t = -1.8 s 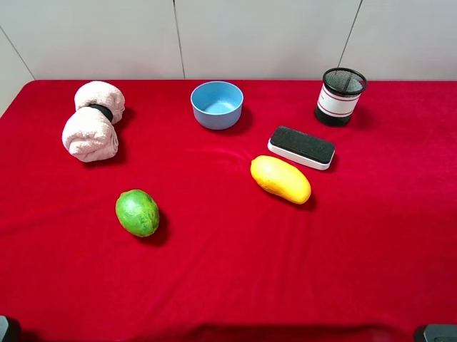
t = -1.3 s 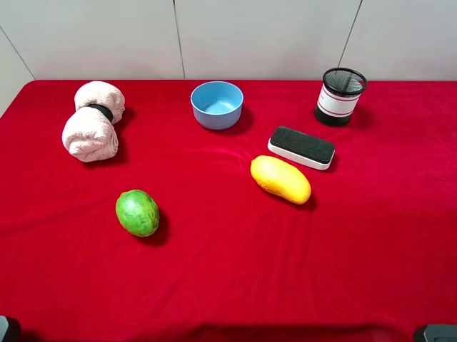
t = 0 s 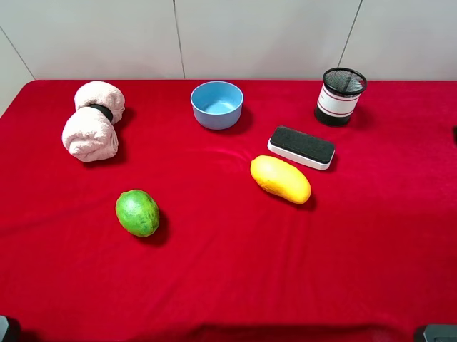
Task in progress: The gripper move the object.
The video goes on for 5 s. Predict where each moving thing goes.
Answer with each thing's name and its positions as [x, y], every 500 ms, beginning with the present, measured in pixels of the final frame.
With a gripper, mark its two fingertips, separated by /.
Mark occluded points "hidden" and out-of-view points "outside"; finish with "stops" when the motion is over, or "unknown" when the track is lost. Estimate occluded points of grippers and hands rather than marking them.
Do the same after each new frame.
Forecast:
black and white board eraser: [301, 148] [301, 148] [301, 148] [301, 148] [301, 148] [301, 148] [301, 148] [301, 148] [299, 149] [300, 140] [307, 133]
black robot gripper: [456, 140]/[456, 128] [384, 118]/[397, 106] [333, 118]/[347, 104] [308, 135]/[325, 117] [300, 150]/[318, 130] [297, 156]/[315, 135] [295, 162]/[313, 139] [293, 165]/[310, 144] [297, 163]/[309, 145] [298, 154]/[311, 137] [301, 146]/[317, 129]

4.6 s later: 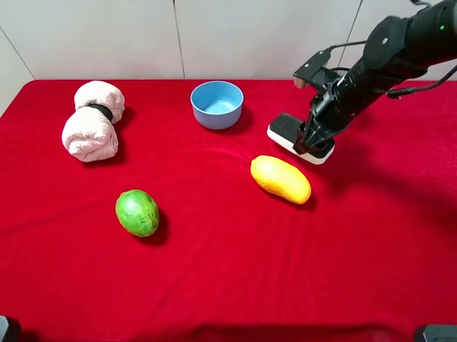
black and white board eraser: [301, 138] [309, 133] [305, 136] [278, 143] [243, 151] [210, 159] [190, 162] [183, 177] [185, 185] [186, 189] [186, 192]
black robot gripper: [298, 152]/[312, 135] [303, 146]/[319, 129] [297, 148]/[315, 130] [268, 155]/[289, 136] [230, 164]/[253, 145] [197, 171]/[221, 152] [176, 174]/[200, 156] [170, 189]/[193, 171] [173, 196]/[195, 179] [172, 200]/[199, 179] [169, 201]/[204, 174]

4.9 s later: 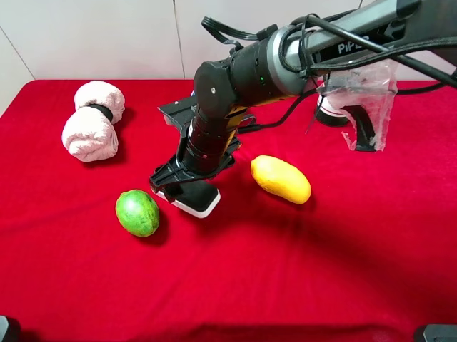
black robot gripper: [170, 202]/[203, 176] [165, 196]/[208, 166] [168, 188]/[214, 158] [186, 173]/[239, 142] [219, 165]/[274, 128] [256, 151]/[312, 106] [308, 162]/[368, 104] [373, 200]/[425, 127] [424, 218]/[455, 138] [441, 222]/[456, 142] outside

